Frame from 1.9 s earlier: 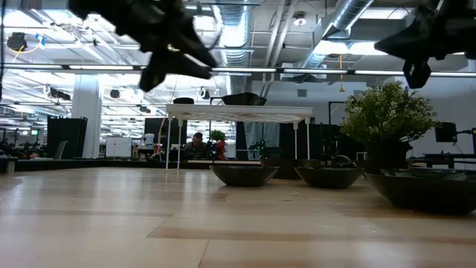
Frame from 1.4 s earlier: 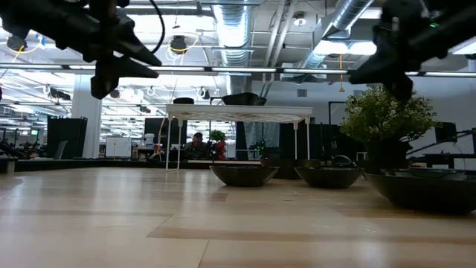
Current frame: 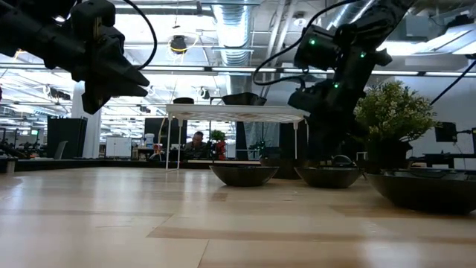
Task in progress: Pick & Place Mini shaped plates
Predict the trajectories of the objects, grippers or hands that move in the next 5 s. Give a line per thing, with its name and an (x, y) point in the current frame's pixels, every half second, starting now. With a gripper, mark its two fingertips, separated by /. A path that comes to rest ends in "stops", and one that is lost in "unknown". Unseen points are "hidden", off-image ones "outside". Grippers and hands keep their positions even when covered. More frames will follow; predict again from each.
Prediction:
black square mini dish: (289, 169) (289, 169) (289, 169) (289, 169) (287, 169) (276, 156) (244, 94) (228, 40) (246, 51) (237, 71) (241, 86)
robot's left gripper: (151, 104)/(152, 96) (151, 103)/(152, 95) (151, 103)/(152, 95) (152, 100)/(153, 92) (152, 100)/(153, 92) (152, 100)/(153, 92) (152, 100)/(153, 92) (152, 100)/(153, 92) (153, 98)/(154, 90) (159, 74)/(156, 66) (159, 74)/(156, 66)
robot's right gripper: (303, 159)/(308, 160) (300, 159)/(307, 161) (296, 164)/(307, 168) (298, 173)/(305, 175) (298, 172)/(299, 173) (285, 162)/(286, 162) (256, 108)/(256, 108) (240, 52)/(240, 52) (253, 57)/(253, 58) (244, 77)/(244, 77) (252, 92)/(252, 92)

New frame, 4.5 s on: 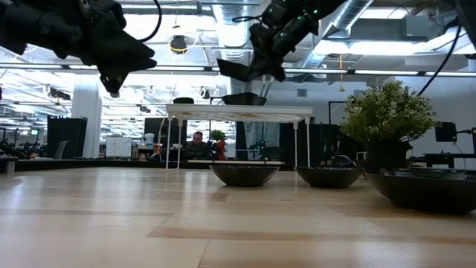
black square mini dish: (237, 71) (241, 86) (240, 91) (239, 92) (242, 96) stops
robot's right gripper: (244, 77)/(244, 77) (252, 92)/(252, 92) (250, 97)/(250, 98) (250, 97)/(250, 97) (251, 99)/(252, 99) (250, 97)/(253, 100) (249, 86)/(252, 89) (263, 86)/(265, 89) (314, 59)/(314, 64) (361, 88)/(365, 93) (395, 131)/(404, 133)

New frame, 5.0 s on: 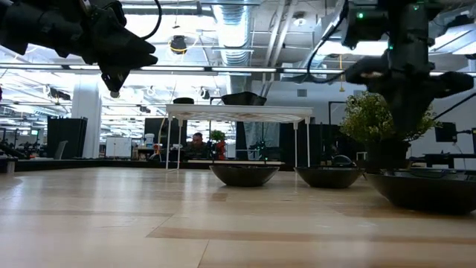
black square mini dish: (384, 172) (383, 172) (382, 172) (382, 172) (379, 170) (328, 119) (291, 57) (251, 37) (234, 39) (237, 40) (238, 26)
robot's left gripper: (160, 71)/(157, 62) (160, 70)/(157, 62) (158, 67)/(155, 58) (159, 65)/(156, 57) (159, 65)/(156, 56) (159, 65)/(156, 56) (159, 64)/(156, 56) (161, 58)/(157, 48) (160, 55)/(156, 46) stops
robot's right gripper: (395, 131)/(404, 133) (400, 160)/(411, 162) (399, 173)/(410, 175) (395, 171)/(402, 173) (391, 167)/(392, 167) (342, 117)/(342, 117) (303, 60)/(303, 60) (261, 44)/(261, 44) (244, 47)/(244, 47) (249, 49)/(249, 49) (250, 33)/(250, 33)

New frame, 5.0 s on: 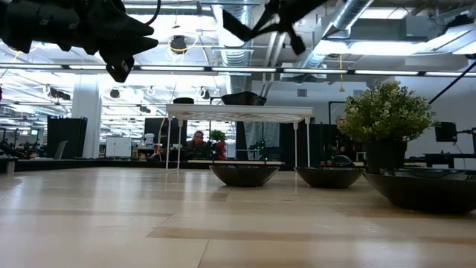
black square mini dish: (238, 26) (254, 36) (238, 74) (243, 81) (242, 85) (242, 89) (242, 89) (242, 89) (242, 92) (241, 96) (239, 95)
robot's left gripper: (159, 53)/(155, 44) (160, 52)/(155, 42) (158, 43)/(153, 33) (159, 38)/(153, 28) stops
robot's right gripper: (250, 33)/(250, 33) (265, 39)/(265, 39) (249, 76)/(249, 76) (256, 82)/(256, 82) (254, 91)/(254, 91) (254, 91)/(254, 91) (253, 91)/(253, 91) (253, 91)/(253, 91) (252, 90)/(254, 91) (245, 83)/(250, 88) (243, 82)/(248, 86)

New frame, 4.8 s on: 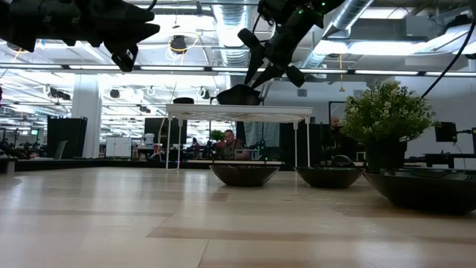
glossy dark mini plate: (422, 180) (422, 180) (422, 180) (422, 180) (422, 180) (422, 180) (422, 180) (422, 180) (420, 180) (418, 181) (405, 160)
robot's left gripper: (161, 39)/(155, 30) (161, 37)/(156, 27) (161, 36)/(156, 27) (161, 34)/(156, 24) (161, 27)/(156, 17) (161, 23)/(156, 13) (161, 21)/(156, 11) stops
robot's right gripper: (244, 82)/(249, 87) (243, 81)/(248, 86) (256, 45)/(261, 51) (372, 46)/(378, 50) (390, 68)/(395, 69) (425, 119)/(431, 120) (433, 165)/(441, 165) (419, 175)/(426, 175) (412, 179)/(418, 180) (417, 183)/(423, 184) (419, 183)/(419, 183)

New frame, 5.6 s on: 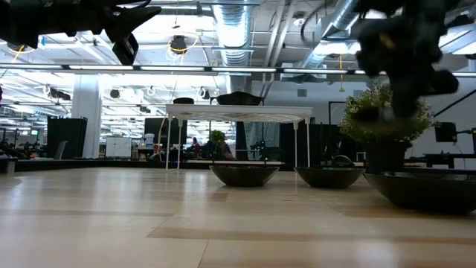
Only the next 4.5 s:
glossy dark mini plate: (382, 118) (333, 47) (301, 39) (291, 67) (286, 89) (285, 99) (285, 100) (284, 102) stops
robot's right gripper: (394, 116)/(394, 116) (342, 33)/(342, 33) (313, 40)/(313, 40) (293, 65)/(293, 65) (291, 98)/(291, 98) (291, 101)/(291, 101) (290, 102)/(290, 102) (289, 102)/(289, 103) (289, 102)/(290, 104) (292, 89)/(293, 91)

